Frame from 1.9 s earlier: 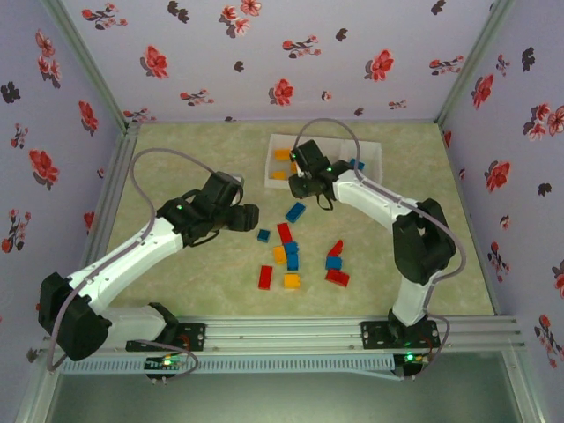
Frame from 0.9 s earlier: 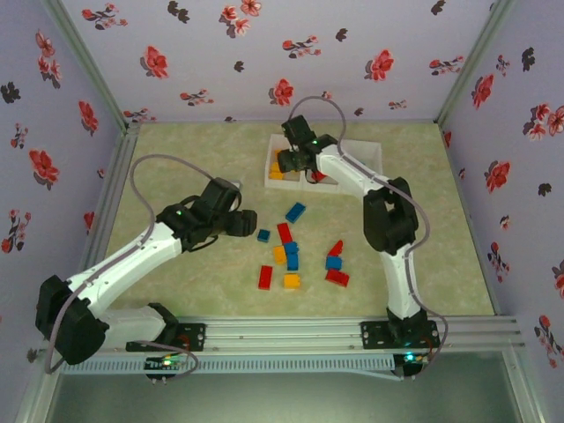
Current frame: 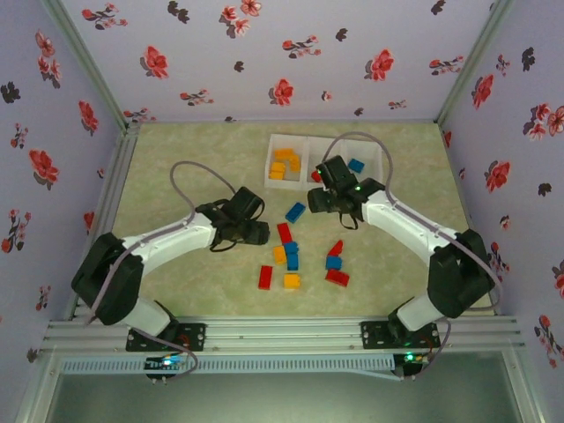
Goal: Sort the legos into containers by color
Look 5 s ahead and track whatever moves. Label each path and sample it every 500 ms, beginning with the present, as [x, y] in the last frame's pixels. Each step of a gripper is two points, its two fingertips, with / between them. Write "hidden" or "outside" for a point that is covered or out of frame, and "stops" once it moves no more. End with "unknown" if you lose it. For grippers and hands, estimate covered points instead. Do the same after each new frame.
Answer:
long red lego brick: [285, 233] [285, 233] [285, 233] [283, 233] [279, 236] hidden hidden hidden hidden hidden [325, 168]
robot's left gripper: [241, 231]/[262, 233] [251, 233]/[272, 236] [269, 230]/[289, 230] [276, 226]/[295, 226] [262, 226]/[284, 230] [271, 226]/[292, 230] [271, 237]/[291, 240] [271, 235]/[288, 237] [278, 230]/[287, 231] [286, 206]/[295, 208] [305, 165]/[314, 167]
robot's right gripper: [316, 200]/[334, 197] [320, 211]/[339, 209] [325, 208]/[344, 207] [332, 211]/[351, 210] [333, 212]/[353, 211] [335, 212]/[354, 212] [336, 214]/[355, 213] [336, 214]/[356, 213] [337, 214]/[357, 213] [349, 221]/[368, 222] [351, 221]/[371, 223]

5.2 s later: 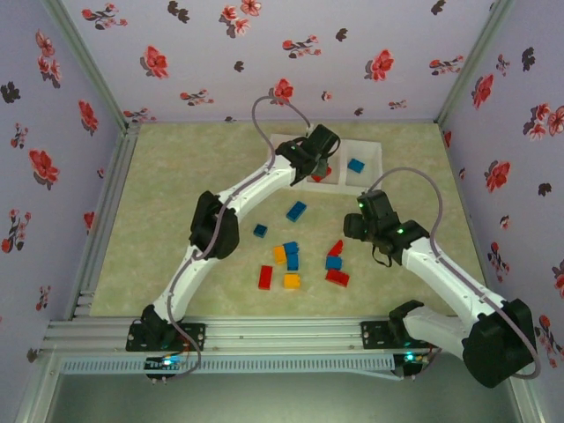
robot's left gripper: [307, 161]/[316, 163] [310, 151]/[328, 157] [289, 160]/[309, 166] [241, 203]/[261, 207] [193, 207]/[215, 205] [189, 212]/[211, 209] [188, 213]/[210, 211] [191, 214]/[212, 211] [194, 214]/[214, 212] [205, 215]/[224, 214] [209, 215]/[228, 215]
robot's right gripper: [351, 223]/[371, 224] [350, 225]/[369, 227] [347, 227]/[366, 229] [308, 229]/[325, 228] [270, 235]/[287, 225] [256, 237]/[271, 223] [257, 238]/[266, 228] [265, 220]/[271, 215] [317, 176]/[326, 172] [360, 160]/[369, 160] [362, 161]/[370, 162]

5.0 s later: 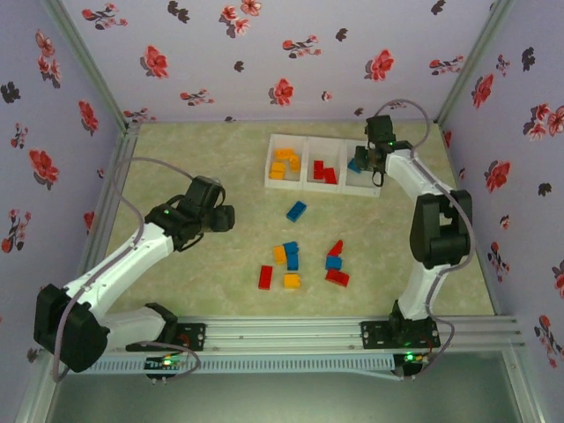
long red lego brick: [265, 277] [265, 277] [265, 277] [265, 277] [265, 277] [266, 276] [272, 259] [288, 215] [303, 179] [314, 169] [322, 161]
robot's left gripper: [209, 215]/[228, 215] [213, 214]/[232, 215] [226, 221]/[245, 223] [237, 252]/[256, 255] [251, 273]/[271, 276] [259, 275]/[274, 278] [265, 267]/[274, 269] [278, 222]/[287, 225] [299, 169]/[308, 171] [315, 153]/[324, 154] [306, 148]/[325, 151]
robot's right gripper: [362, 161]/[371, 162] [358, 165]/[375, 167] [347, 184]/[364, 185] [332, 198]/[350, 198] [330, 205]/[348, 205] [331, 205]/[349, 204] [333, 210]/[351, 210] [337, 215]/[355, 215] [341, 223]/[360, 224] [342, 225]/[361, 226] [342, 228]/[361, 229]

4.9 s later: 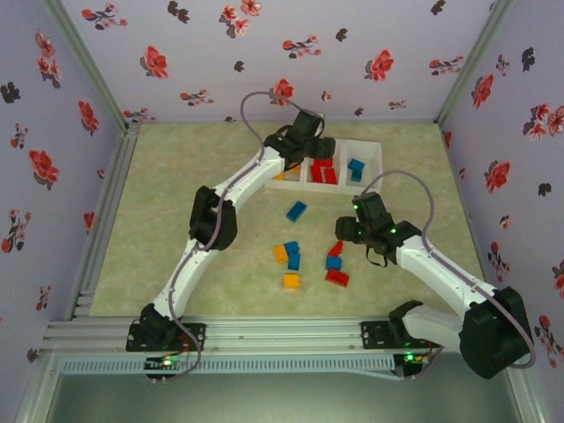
narrow red lego brick: [336, 249] [336, 249] hidden hidden hidden hidden hidden [331, 150] [331, 153] [331, 157] [331, 158]
robot's left gripper: [309, 143]/[329, 146] [288, 152]/[309, 155] [264, 187]/[284, 190] [262, 185]/[282, 187] [262, 184]/[281, 186] [259, 186]/[278, 188] [259, 187]/[278, 189] [260, 192]/[279, 195] [259, 193]/[278, 195] [258, 200]/[278, 203] [258, 230]/[277, 233]
robot's right gripper: [342, 227]/[361, 228] [337, 237]/[357, 239] [323, 250]/[344, 253] [313, 241]/[333, 242] [320, 243]/[333, 243] [329, 229]/[336, 229] [344, 159]/[351, 159] [331, 146]/[337, 146] [323, 149]/[341, 150] [330, 161]/[349, 161] [325, 195]/[345, 194]

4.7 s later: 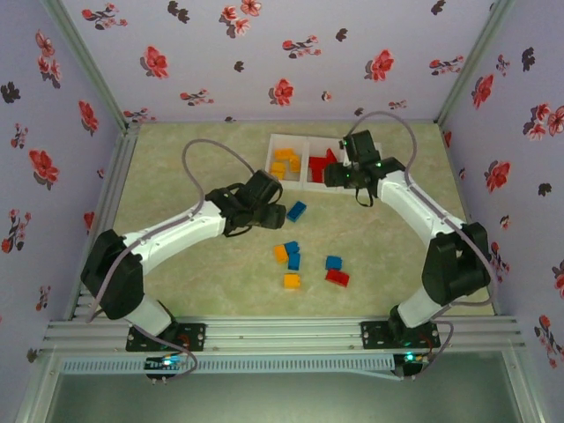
yellow lego brick: [280, 254] hidden hidden hidden hidden hidden hidden hidden hidden hidden [293, 164]
robot's left gripper: [259, 211]/[279, 215] [258, 243]/[278, 246] [266, 254]/[282, 258] [256, 248]/[270, 251] [245, 243]/[263, 248] [252, 241]/[272, 244] [257, 241]/[268, 243] [262, 223]/[271, 224] [267, 163]/[276, 164] [280, 139]/[289, 140] [278, 147]/[295, 149]
robot's right gripper: [330, 176]/[350, 176] [327, 203]/[346, 202] [326, 203]/[345, 202] [327, 201]/[347, 200] [328, 200]/[347, 200] [329, 201]/[348, 201] [329, 202]/[349, 201] [332, 207]/[352, 207] [329, 218]/[348, 217] [327, 222]/[347, 221] [330, 222]/[350, 221]

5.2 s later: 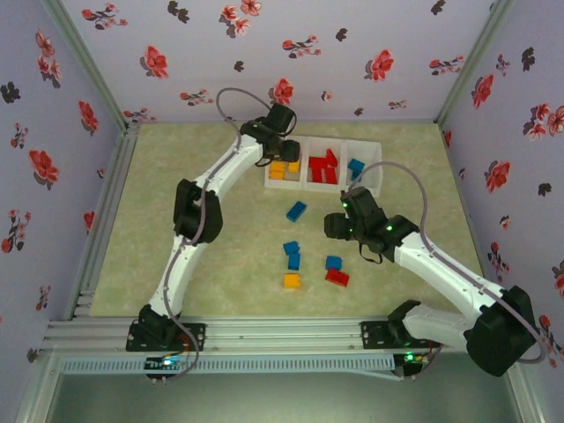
square blue lego brick: [333, 263] [333, 263] [333, 263] hidden hidden hidden hidden [364, 169] [363, 178] hidden hidden
robot's left gripper: [275, 153]/[292, 154] [259, 159]/[278, 160] [253, 187]/[272, 188] [253, 186]/[272, 187] [253, 186]/[272, 187] [252, 186]/[270, 187] [247, 186]/[266, 186] [244, 183]/[263, 184] [245, 186]/[264, 186] [255, 210]/[275, 213] [267, 220]/[286, 226]
robot's right gripper: [330, 223]/[351, 222] [332, 237]/[355, 238] [320, 256]/[346, 257] [322, 258]/[344, 260] [324, 258]/[343, 260] [329, 254]/[342, 255] [355, 177]/[367, 180] [360, 161]/[375, 164] [361, 164]/[380, 168] [352, 181]/[372, 184] [347, 197]/[367, 199]

